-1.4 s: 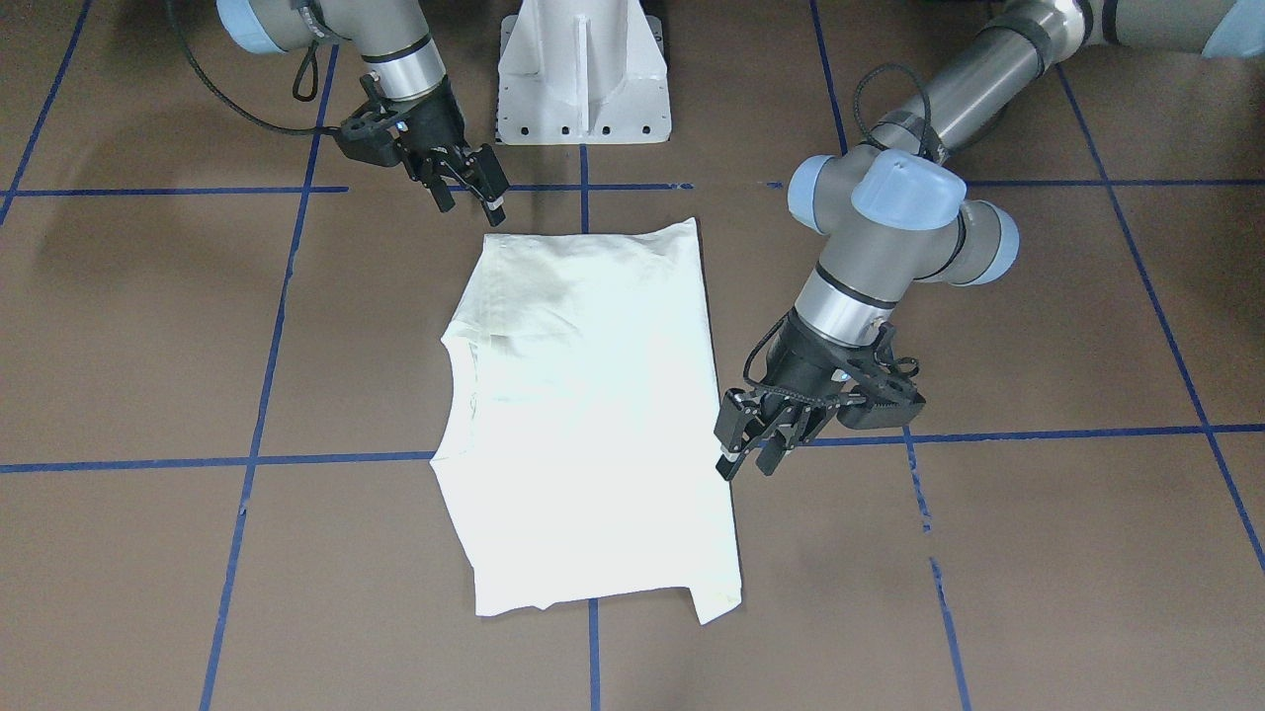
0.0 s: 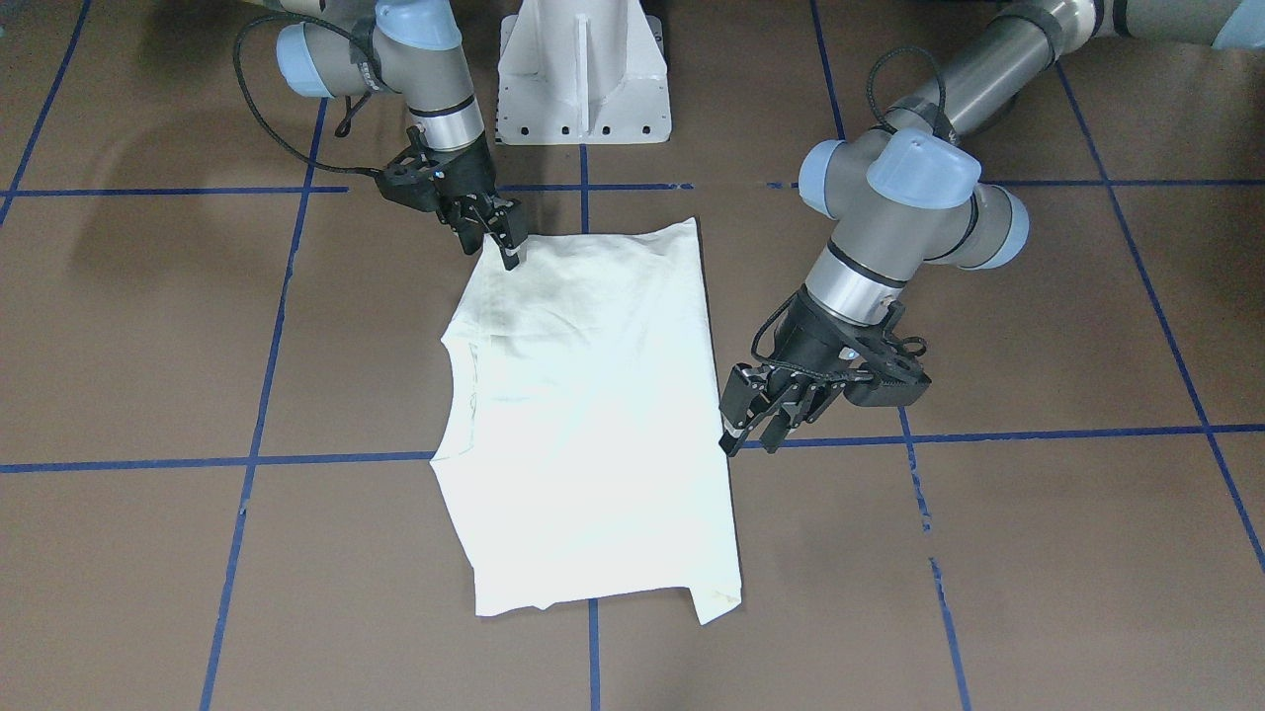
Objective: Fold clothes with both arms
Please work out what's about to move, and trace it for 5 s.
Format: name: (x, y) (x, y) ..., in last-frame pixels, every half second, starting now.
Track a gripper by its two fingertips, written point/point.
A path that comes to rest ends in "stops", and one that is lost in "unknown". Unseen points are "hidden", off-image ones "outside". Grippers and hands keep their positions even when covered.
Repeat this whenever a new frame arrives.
white t-shirt: (589, 419) (589, 417) (589, 416) (589, 415) (587, 412) (585, 409) (585, 409) (585, 409) (574, 353) (568, 336) (568, 364)
robot's left gripper: (765, 453)/(727, 456) (767, 451)/(729, 453) (739, 381)/(706, 382) (703, 262)/(672, 266) (704, 247)/(674, 253) (697, 239)/(669, 245) (697, 243)/(673, 248) (683, 244)/(682, 244) (680, 197)/(680, 197) (673, 162)/(673, 162) (691, 272)/(690, 272)
robot's right gripper: (511, 269)/(475, 255) (500, 261)/(495, 260) (504, 249)/(502, 249) (499, 247)/(496, 246) (492, 243)/(490, 242) (492, 244)/(490, 243) (493, 243)/(491, 243) (494, 242)/(491, 242) (476, 200)/(474, 199) (467, 168)/(465, 168) (474, 263)/(472, 262)

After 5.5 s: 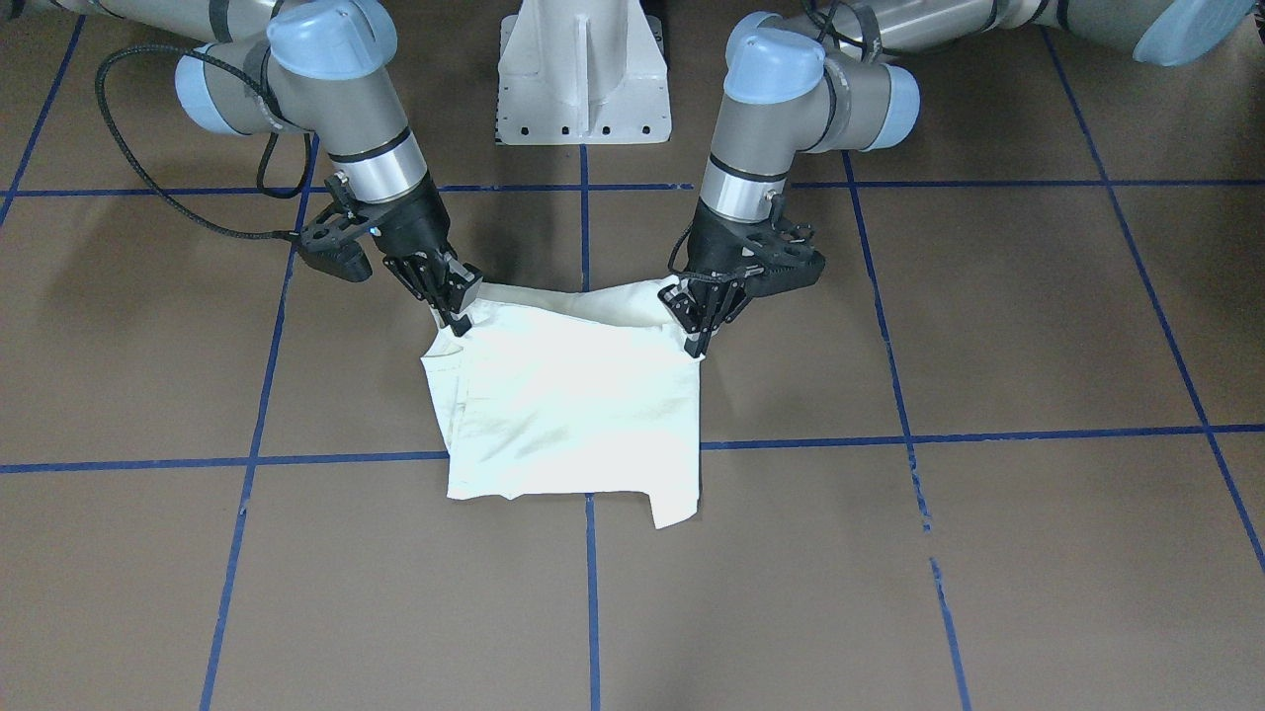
white t-shirt: (569, 393) (569, 395) (569, 398) (569, 401) (569, 408) (569, 416) stops
robot's left gripper: (690, 370)/(689, 371) (690, 385)/(689, 385) (692, 401)/(691, 401) (692, 419)/(692, 420) (697, 429)/(696, 430) (703, 440)/(702, 441) (703, 464)/(694, 467) (719, 465)/(681, 473) (661, 422)/(659, 422) (657, 403)/(654, 403) (662, 403)/(649, 405)
robot's right gripper: (461, 344)/(459, 343) (464, 358)/(461, 357) (462, 384)/(459, 383) (461, 394)/(459, 393) (459, 401)/(456, 400) (452, 412)/(450, 411) (449, 425)/(441, 421) (470, 429)/(425, 410) (493, 402)/(432, 381) stops

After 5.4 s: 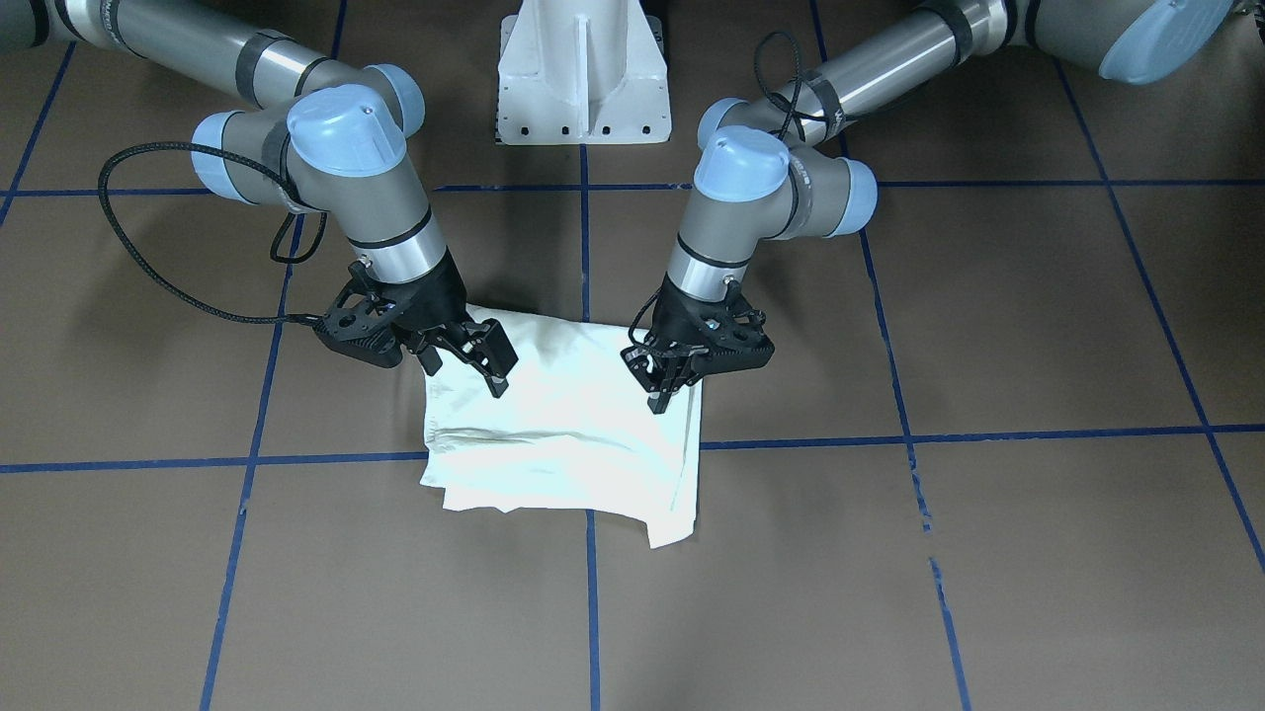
robot's left gripper: (654, 413)/(654, 414) (639, 470)/(639, 470) (700, 567)/(700, 567) (808, 591)/(807, 591) (915, 469)/(915, 469) (1039, 354)/(1039, 354) outside outside outside outside outside
robot's right gripper: (499, 393)/(438, 373) (500, 392)/(439, 372) (500, 388)/(440, 369) (501, 385)/(440, 366) (397, 411)/(331, 394) (128, 421)/(51, 411) outside outside outside outside outside

